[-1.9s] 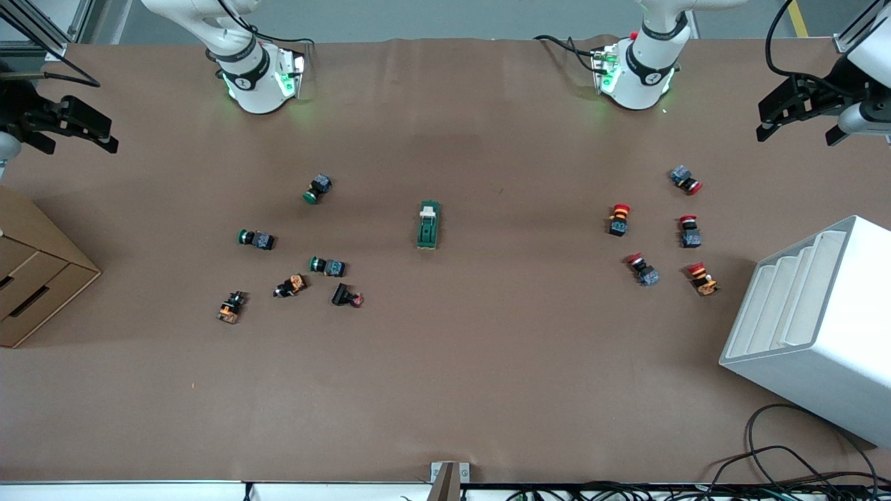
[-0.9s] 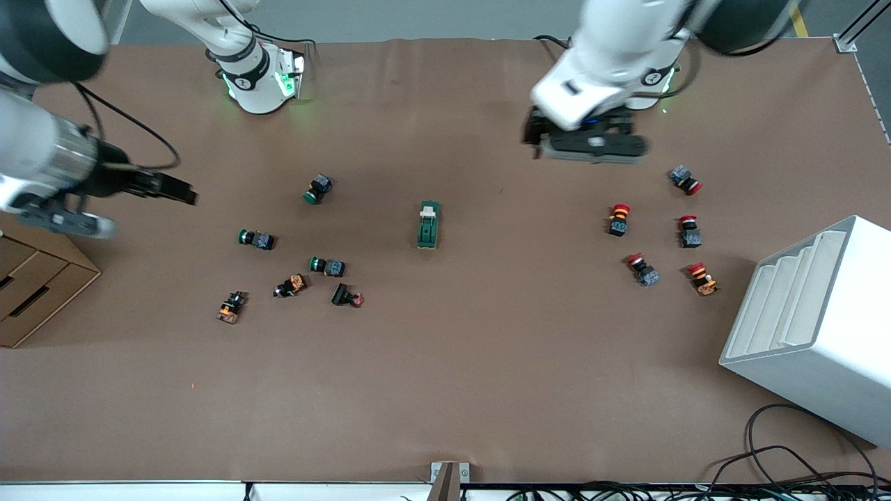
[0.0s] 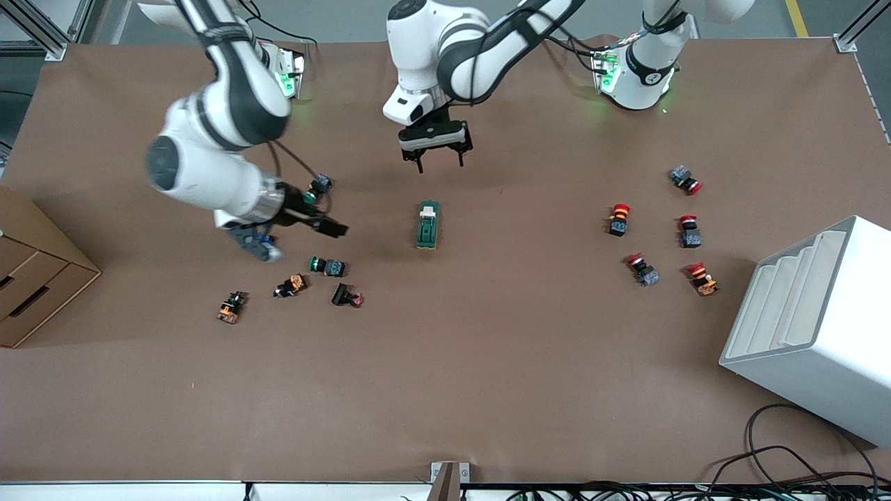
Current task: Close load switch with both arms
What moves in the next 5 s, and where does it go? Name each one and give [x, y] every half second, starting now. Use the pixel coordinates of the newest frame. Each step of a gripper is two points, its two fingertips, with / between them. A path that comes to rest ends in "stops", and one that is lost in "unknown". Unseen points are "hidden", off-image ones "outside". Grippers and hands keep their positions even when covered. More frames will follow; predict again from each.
white load switch lever: [427, 213] [427, 213] [427, 213] [427, 215] [427, 218] [427, 222] [427, 228] [426, 233] [426, 238] stops
robot's left gripper: [422, 171]/[459, 164] [409, 180]/[443, 175] [411, 189]/[443, 186] stops
robot's right gripper: [318, 212]/[346, 230] [383, 212]/[408, 230] [404, 216]/[428, 234] [414, 215]/[436, 234] [421, 214]/[443, 232] [421, 214]/[443, 233] [421, 214]/[443, 234] [424, 230]/[444, 251] [426, 234]/[448, 255] [425, 243]/[446, 262] [322, 260]/[354, 275]

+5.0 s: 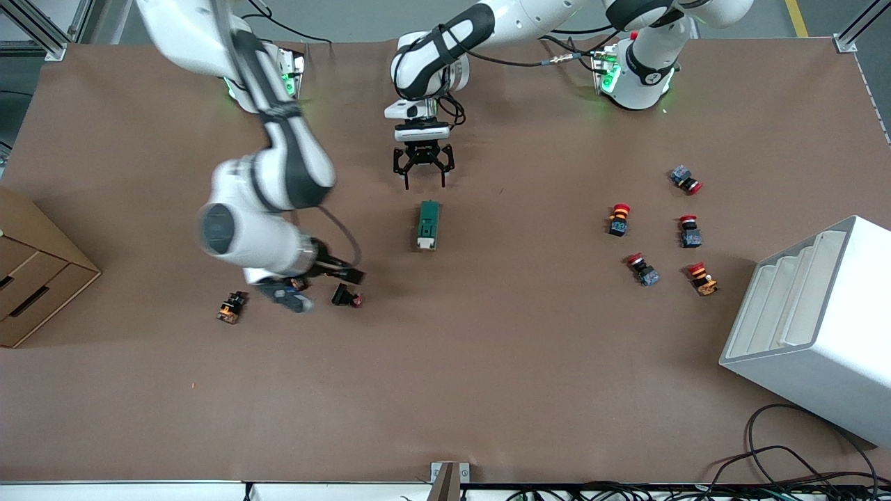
robot's left gripper: [409, 189]/[442, 187] [393, 209]/[429, 203] [407, 251]/[449, 237] [486, 291]/[532, 272] [590, 263]/[645, 248] [729, 201]/[792, 195] [780, 162]/[847, 161] [768, 137]/[831, 139] [747, 141]/[809, 145] stops
robot's right gripper: [329, 261]/[360, 276] [172, 262]/[214, 265] [107, 243]/[155, 246] [92, 233]/[140, 235] [92, 231]/[141, 233] [81, 227]/[131, 230] [79, 211]/[129, 214] [74, 195]/[127, 196] [71, 176]/[124, 177] [56, 160]/[111, 162] [45, 146]/[102, 147]

